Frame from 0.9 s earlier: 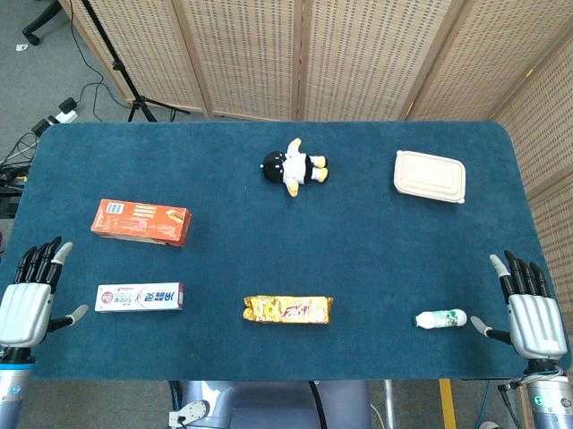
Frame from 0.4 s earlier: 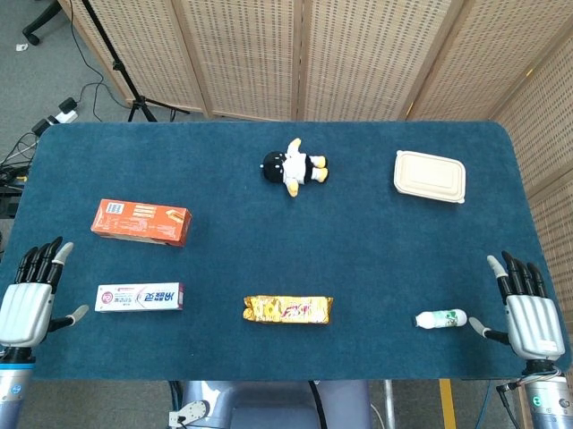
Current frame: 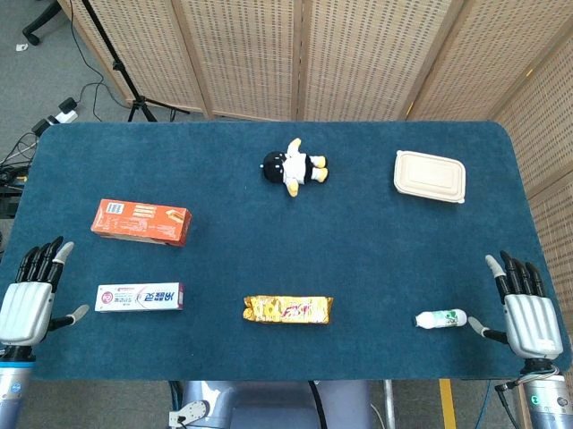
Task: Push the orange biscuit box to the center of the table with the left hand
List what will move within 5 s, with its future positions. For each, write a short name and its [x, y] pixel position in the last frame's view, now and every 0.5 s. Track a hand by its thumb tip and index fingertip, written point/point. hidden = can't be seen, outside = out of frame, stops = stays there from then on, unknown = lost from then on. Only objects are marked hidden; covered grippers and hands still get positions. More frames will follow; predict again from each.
orange biscuit box: [141, 222] [141, 222] [141, 222] [141, 222] [141, 222] [141, 222] [141, 222] [142, 222] [154, 225] [171, 230] [185, 233]
left robot hand: [87, 307]/[73, 243] [88, 304]/[72, 240] [99, 293]/[80, 227] [98, 271]/[79, 209] [97, 249]/[80, 201] [95, 237]/[75, 197] [104, 237]/[86, 199] [115, 241]/[99, 202] [128, 243]/[115, 203] [143, 248]/[133, 206] [155, 255]/[146, 212]

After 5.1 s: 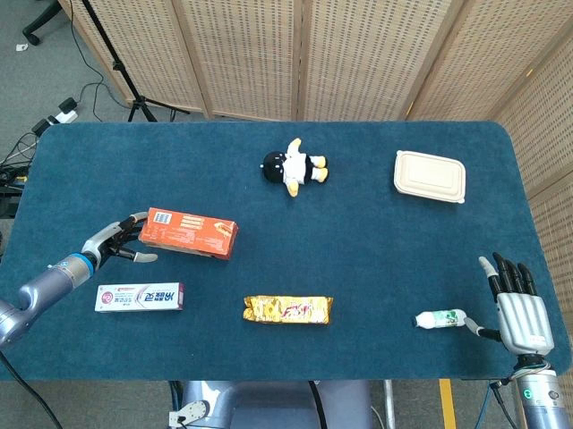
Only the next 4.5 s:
orange biscuit box: [188, 233] [211, 235] [235, 238] [258, 240] [274, 240] [285, 240] [293, 241] [297, 241] stops
left robot hand: [157, 256]/[149, 214] [175, 265]/[170, 220] [194, 273]/[191, 226] [214, 279]/[213, 231] [229, 283]/[229, 234] [241, 284]/[240, 233] [248, 284]/[248, 231] [251, 282]/[251, 229] [197, 270]/[197, 209] [118, 278]/[108, 215]

